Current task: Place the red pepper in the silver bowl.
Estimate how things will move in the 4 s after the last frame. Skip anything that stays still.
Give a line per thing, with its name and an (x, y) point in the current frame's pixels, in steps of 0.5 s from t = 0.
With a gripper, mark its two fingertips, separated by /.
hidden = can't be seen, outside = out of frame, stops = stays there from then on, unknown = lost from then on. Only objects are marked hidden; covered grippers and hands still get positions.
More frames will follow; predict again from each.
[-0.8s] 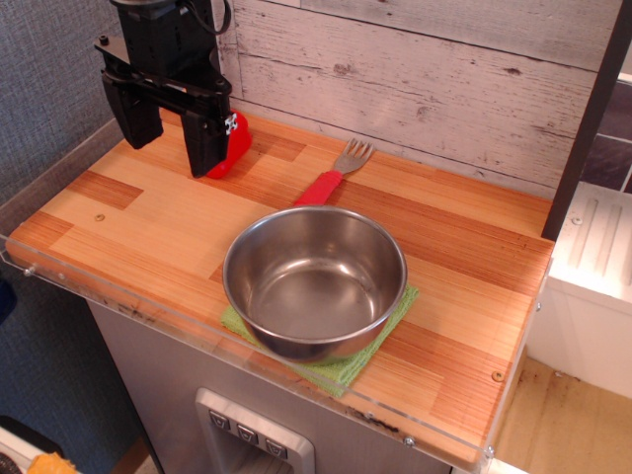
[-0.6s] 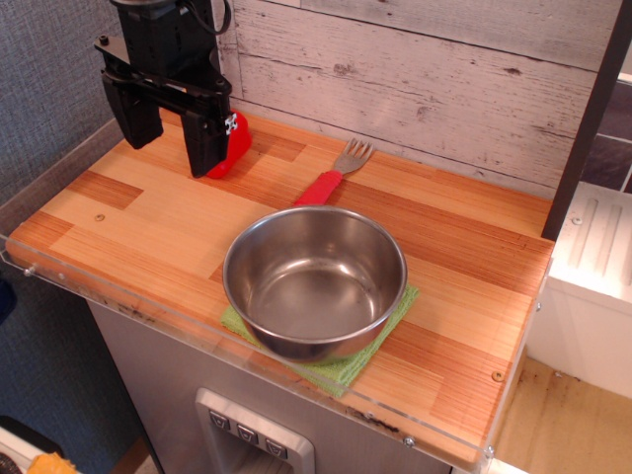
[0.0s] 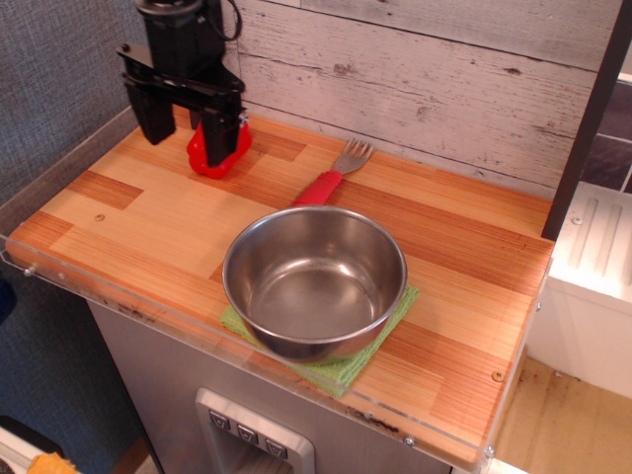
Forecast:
red bell pepper: (219, 143) (219, 143) (212, 139) (209, 135) (208, 96) (244, 86) (276, 194) (306, 263) (323, 289)
black robot gripper: (163, 138)/(218, 161) (173, 124)/(227, 144) (170, 136)/(223, 153) (171, 146)/(220, 159) (170, 112)/(220, 123) (195, 100)/(254, 116) (220, 182)/(283, 209) (201, 183)/(269, 212) (160, 141)/(229, 167)

